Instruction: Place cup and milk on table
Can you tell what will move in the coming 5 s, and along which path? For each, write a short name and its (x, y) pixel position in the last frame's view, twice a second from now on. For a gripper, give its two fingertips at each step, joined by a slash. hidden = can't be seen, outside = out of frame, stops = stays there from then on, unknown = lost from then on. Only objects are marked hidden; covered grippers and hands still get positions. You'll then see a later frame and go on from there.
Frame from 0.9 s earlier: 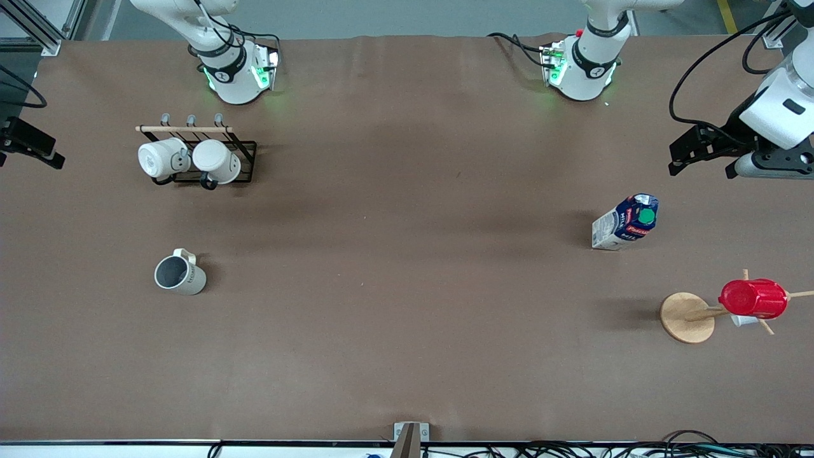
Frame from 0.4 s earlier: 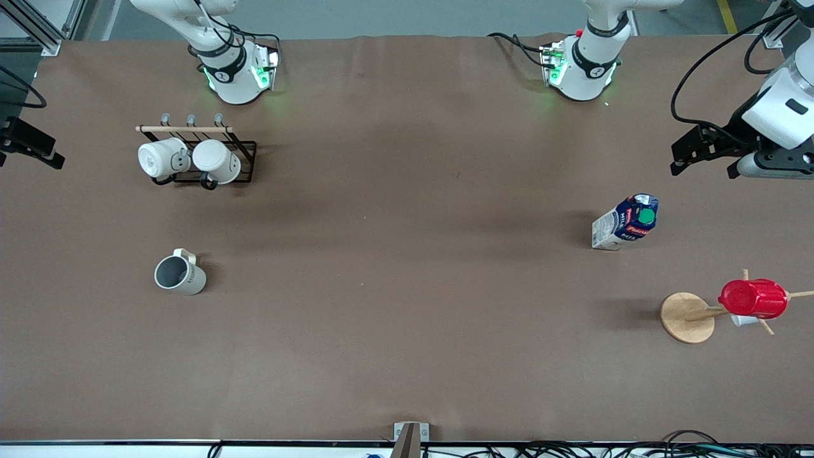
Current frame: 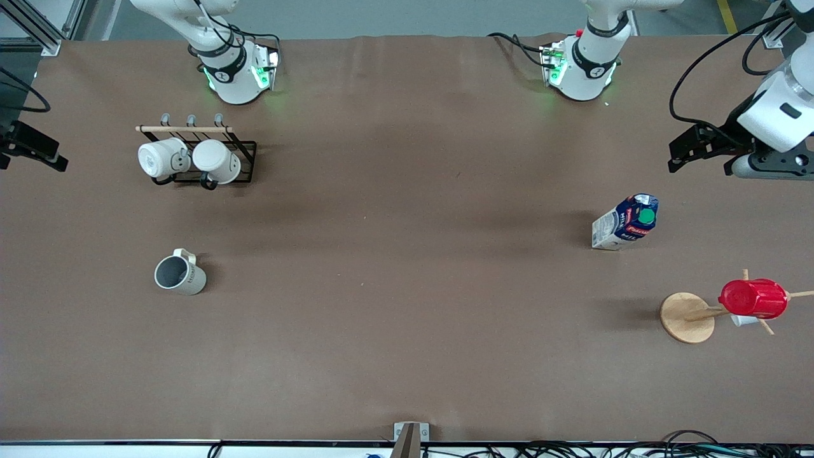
grey mug: (179, 272) (179, 272) (179, 272) (179, 272) (179, 272) (179, 268) (260, 259) (374, 241) (405, 232) stops
blue and white milk carton: (626, 223) (626, 223) (626, 223) (626, 223) (626, 223) (626, 223) (630, 225) (637, 229) (642, 236) (567, 227) (499, 226)
robot's left gripper: (671, 169)/(722, 171) (667, 180)/(712, 182) (648, 194)/(688, 197) (633, 205)/(671, 210) (628, 212)/(665, 217) (625, 214)/(660, 219) (636, 217)/(650, 219) (642, 219)/(649, 220) (653, 223)/(658, 224) (572, 213)/(577, 214) (496, 214)/(501, 215)
robot's right gripper: (11, 165)/(65, 167) (68, 232)/(113, 231) (122, 272)/(159, 268) (140, 276)/(174, 270) (162, 275)/(172, 274) (157, 272)/(158, 272) (237, 264)/(238, 264) (357, 237)/(359, 237) (394, 227)/(396, 228) (389, 229)/(390, 230) (387, 230)/(389, 231)

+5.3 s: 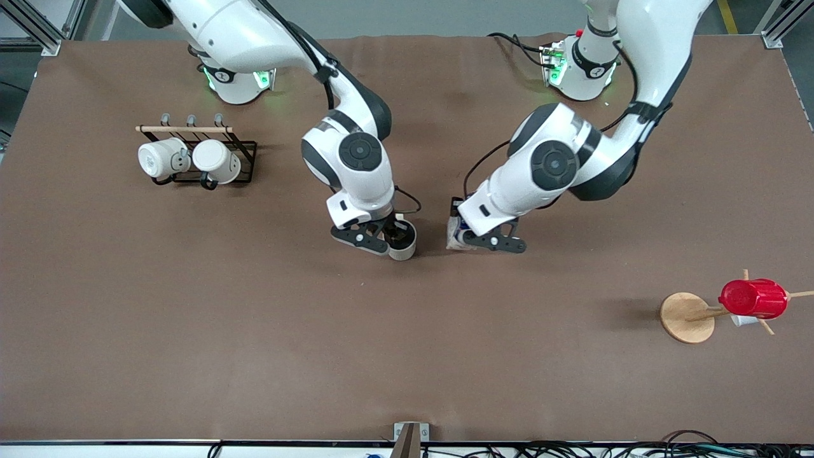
blue and white milk carton: (464, 226) (450, 226) (442, 229) stops
robot's left gripper: (465, 218)/(469, 219) (444, 217)/(448, 218) (440, 225)/(444, 226) (438, 227)/(442, 228) (434, 224)/(438, 225) (427, 224)/(446, 228) (438, 224)/(477, 232) (530, 230)/(574, 237) (635, 225)/(684, 228) (697, 179)/(750, 181) (700, 166)/(754, 169)
robot's right gripper: (377, 234)/(390, 238) (301, 227)/(340, 240) (108, 221)/(155, 237) (6, 176)/(58, 185) (7, 171)/(60, 179) stops

